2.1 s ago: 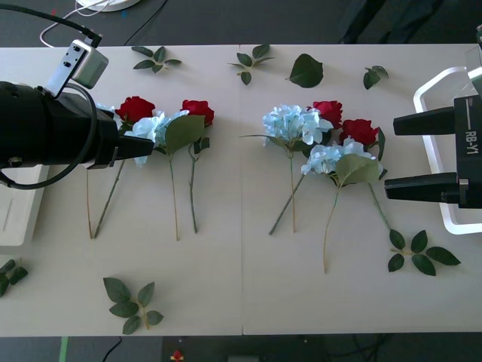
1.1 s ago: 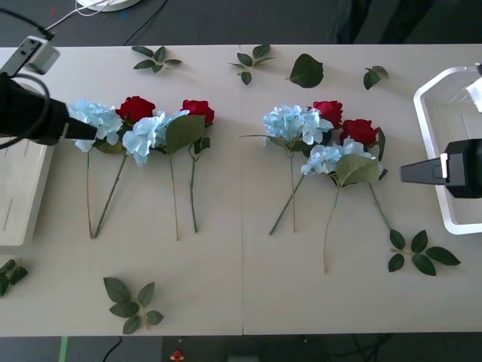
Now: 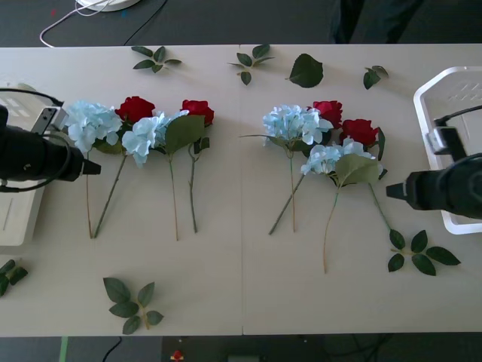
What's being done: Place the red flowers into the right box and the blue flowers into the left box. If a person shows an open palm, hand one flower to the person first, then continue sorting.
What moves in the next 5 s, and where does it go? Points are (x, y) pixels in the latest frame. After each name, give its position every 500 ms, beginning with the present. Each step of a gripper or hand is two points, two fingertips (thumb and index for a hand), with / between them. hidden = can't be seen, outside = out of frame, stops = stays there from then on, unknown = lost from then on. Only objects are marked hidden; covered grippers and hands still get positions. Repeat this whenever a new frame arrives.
red rose: (367, 161) (367, 161) (365, 161) (364, 161) (368, 161) (388, 153) (459, 126) hidden hidden hidden hidden
blue hydrangea: (93, 145) (93, 145) (93, 145) (93, 145) (93, 145) (93, 144) (92, 142) (65, 91) hidden hidden hidden
green leaf sprig: (421, 253) (421, 253) (421, 253) (423, 253) (432, 253) (436, 251) stops
robot's left gripper: (97, 169)/(62, 166) (95, 165)/(60, 163) (105, 165)/(72, 164) (109, 171)/(76, 168) (101, 167)/(67, 165) (96, 179)/(71, 176) (86, 175)/(86, 175) (68, 126)/(68, 126) outside outside outside
robot's right gripper: (392, 191)/(434, 188) (376, 177)/(414, 168) (357, 168)/(392, 158) (353, 155)/(369, 151) (360, 153)/(361, 153) (371, 141)/(371, 141) (446, 112)/(447, 112) outside outside outside outside

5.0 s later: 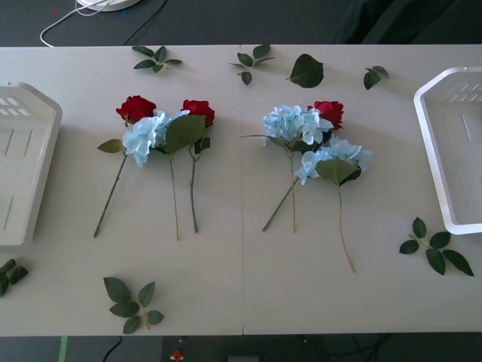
blue hydrangea: hidden (0, 124) (2, 130) (6, 140) stops
blue hydrangea: (336, 178) (336, 178) (336, 178) (336, 178) (336, 178) (336, 178) (338, 178) (346, 174) (383, 145) (435, 89) (419, 55)
red rose: (125, 149) (125, 149) (125, 149) (125, 149) (125, 149) (125, 149) (125, 149) (125, 149) (124, 149) (120, 147) (107, 130)
robot's left gripper: outside outside outside outside (37, 136)/outside (102, 163)/(62, 148) (142, 161)/(107, 146) (151, 161)/(117, 152) (147, 159)/(113, 158) (126, 158)/(120, 158) (111, 148)/(111, 148)
robot's right gripper: outside outside (467, 145)/outside (380, 184)/(416, 183) (336, 187)/(371, 181) (323, 193)/(359, 189) (335, 192)/(344, 191) (341, 190)/(341, 190) (384, 160)/(384, 160) (442, 106)/(442, 106) (404, 82)/(404, 82)

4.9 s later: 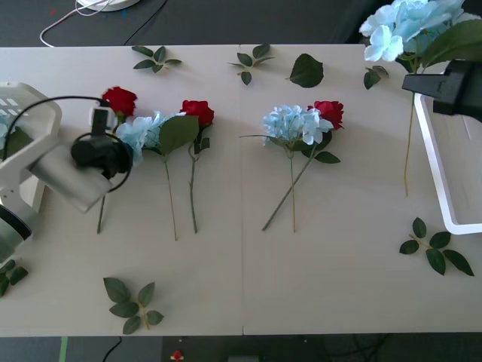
blue hydrangea: (422, 53) (406, 62) (390, 71) (397, 48) (395, 16) (374, 11) (365, 9) hidden hidden hidden hidden
red rose: (113, 140) (83, 91) (100, 53) (150, 37) (182, 32) (198, 34) (198, 34) (200, 33) (215, 30) (261, 29) (286, 35)
human hand: outside outside outside (285, 32)/(275, 76) (336, 32)/(327, 61) (384, 31)/(379, 44) (379, 21)/(374, 33) (368, 3)/(363, 10) outside outside outside
robot's left gripper: (116, 152)/(116, 152) (86, 108)/(86, 108) (94, 61)/(94, 61) (163, 8)/(163, 8) outside outside outside outside outside outside outside
robot's right gripper: (408, 79)/(408, 79) (394, 91)/(394, 91) (359, 101)/(359, 101) (389, 53)/(389, 53) outside outside outside outside outside (383, 69)/(405, 66) (423, 79)/(432, 77)

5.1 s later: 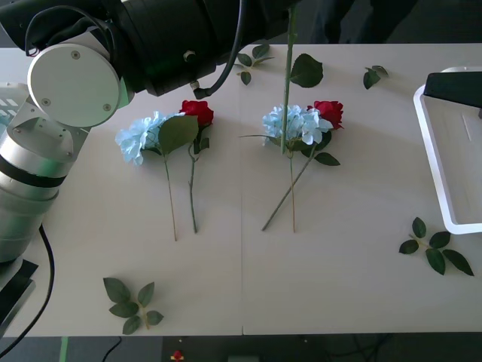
human hand: outside (279, 42)/(294, 55) (282, 34)/(294, 49) (284, 32)/(295, 47) (285, 33)/(297, 45) (287, 34)/(299, 44) (329, 40)/(332, 50) (381, 47)/(372, 57) (433, 54)/(413, 65) (423, 49)/(406, 61) outside
robot's right gripper: (428, 79)/(429, 79) (369, 104)/(377, 92) (297, 100)/(319, 83) (264, 95)/(287, 80) (275, 84)/(276, 84) (275, 81)/(275, 81) (337, 30)/(337, 30) (410, 6)/(410, 6) outside outside outside

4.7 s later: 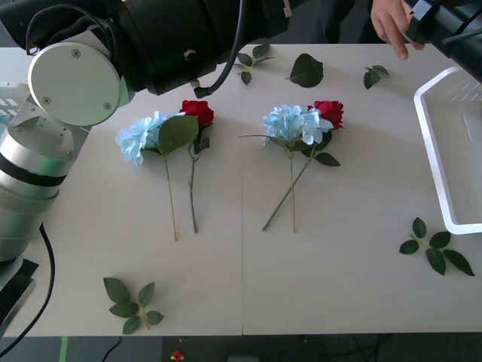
red rose: (314, 149) (314, 149) (314, 149) (314, 149) (314, 149) (314, 149) (313, 148) (311, 147) (313, 148) (313, 145) (341, 129)
robot's left gripper: outside outside outside (196, 35)/(158, 56) (178, 95)/(125, 109) (176, 134)/(133, 146) (176, 146)/(136, 153) (180, 167)/(139, 170) (182, 183)/(142, 183) (183, 182)/(145, 181) (174, 177)/(147, 177)
robot's right gripper: outside (384, 0)/outside (390, 54)/(428, 43) (407, 116)/(440, 124) (377, 141)/(416, 160) (351, 139)/(389, 157) (320, 140)/(355, 155) (301, 139)/(334, 154) (314, 147)/(320, 150) (318, 146)/(319, 146) (334, 127)/(334, 127)

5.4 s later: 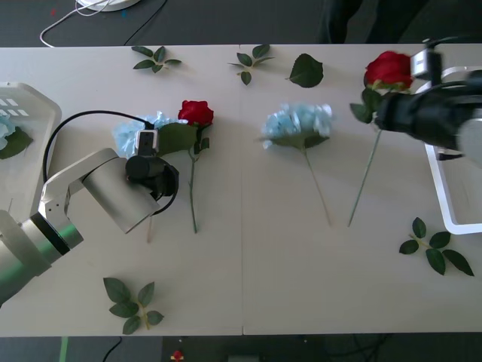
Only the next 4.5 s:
red rose: (380, 112) (390, 87) (396, 74) (425, 50) (443, 28) (415, 15) (392, 15) hidden hidden hidden
blue hydrangea: (154, 152) (149, 149) (108, 104) (91, 92) (78, 81) (78, 81) (78, 81) (78, 81) (55, 62) hidden
human hand: outside (348, 0)/(343, 12) (376, 17)/(331, 61) (409, 24)/(377, 57) (442, 26)/(423, 49) (447, 11)/(435, 26) (414, 5)/(403, 12) outside outside outside
robot's left gripper: (161, 177)/(160, 177) (156, 174)/(156, 174) (119, 138)/(119, 138) (90, 119)/(90, 119) (90, 118)/(90, 119) (90, 119)/(90, 119) (90, 119)/(90, 119) (90, 119)/(90, 119) (90, 117)/(90, 117) outside
robot's right gripper: (381, 109)/(382, 109) (387, 83)/(387, 83) (390, 63)/(390, 63) (430, 9)/(431, 9) outside outside outside outside outside (384, 119)/(425, 111)

